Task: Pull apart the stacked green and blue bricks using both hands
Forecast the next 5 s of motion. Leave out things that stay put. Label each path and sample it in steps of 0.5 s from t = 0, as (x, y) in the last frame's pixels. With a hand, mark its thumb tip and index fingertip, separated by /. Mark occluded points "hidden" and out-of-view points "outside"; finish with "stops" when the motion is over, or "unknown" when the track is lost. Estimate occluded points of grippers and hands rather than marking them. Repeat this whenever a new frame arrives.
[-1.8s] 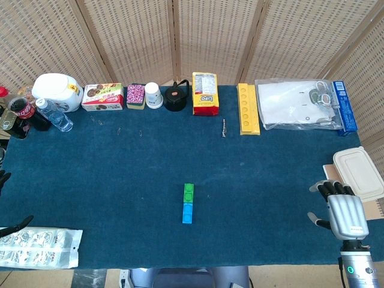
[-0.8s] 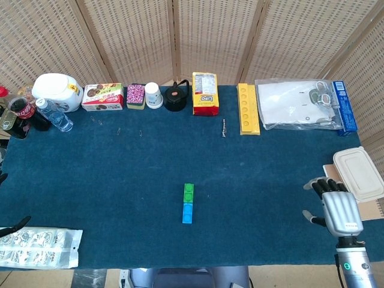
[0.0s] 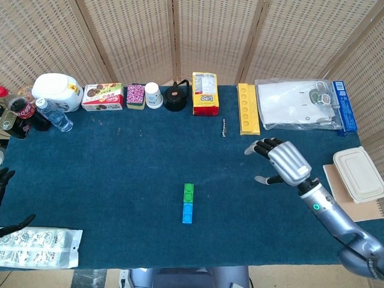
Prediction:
green brick: (188, 193) (188, 193) (188, 193) (188, 193) (188, 193) (189, 194) (189, 192) (206, 178) (222, 168) (225, 166) (222, 167)
long blue brick: (188, 206) (188, 206) (188, 206) (188, 206) (188, 206) (186, 206) (181, 200) (190, 181) (202, 165) (208, 158) (206, 158)
left robot hand: (35, 215)/(14, 172) (35, 215)/(16, 172) (30, 217)/(10, 173) (23, 220)/(4, 176) (16, 222)/(0, 179) (14, 223)/(0, 180) (19, 222)/(0, 180) (60, 216)/(53, 174) (106, 204)/(109, 165) (136, 190)/(135, 153) (158, 184)/(160, 151)
right robot hand: (256, 178)/(246, 153) (223, 177)/(204, 159) (203, 187)/(185, 177) (194, 192)/(174, 187) (193, 194)/(171, 191) (194, 197)/(178, 192) (194, 197)/(181, 188) (205, 186)/(202, 172) (216, 177)/(223, 161) (221, 173)/(229, 157) (217, 174)/(226, 158)

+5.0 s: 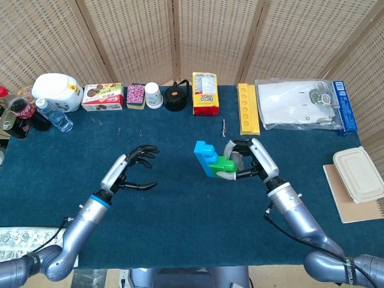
green brick: (223, 167) (217, 172) (215, 174) (215, 174) (216, 174) (220, 171) (224, 173) (227, 177) (233, 184) (237, 183) (237, 184)
long blue brick: (206, 158) (200, 164) (197, 166) (198, 166) (198, 163) (196, 160) (169, 161) (136, 166) (114, 179) (118, 180) (135, 180)
left robot hand: (157, 184)/(158, 151) (178, 184)/(185, 155) (194, 181)/(199, 156) (198, 179)/(208, 157) (199, 177)/(210, 156) (192, 173)/(199, 153) (162, 173)/(169, 152) (129, 176)/(135, 156) (107, 187)/(110, 172) (111, 186)/(114, 172) (127, 186)/(130, 172)
right robot hand: (217, 173)/(226, 158) (212, 179)/(220, 163) (209, 181)/(218, 164) (210, 182)/(218, 165) (211, 181)/(219, 165) (215, 178)/(223, 161) (220, 181)/(226, 164) (225, 186)/(229, 170) (234, 192)/(230, 177) (242, 190)/(231, 168) (247, 185)/(233, 155)

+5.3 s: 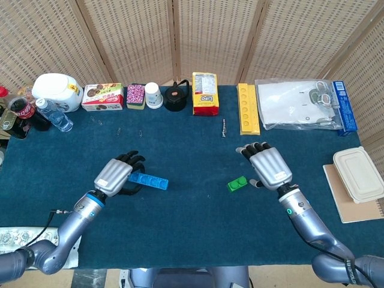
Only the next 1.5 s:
left robot hand: (140, 187)/(143, 172) (138, 187)/(143, 160) (100, 189)/(100, 153) (65, 199)/(58, 161)
right robot hand: (250, 181)/(237, 150) (256, 178)/(244, 147) (272, 178)/(266, 148) (287, 182)/(284, 155)

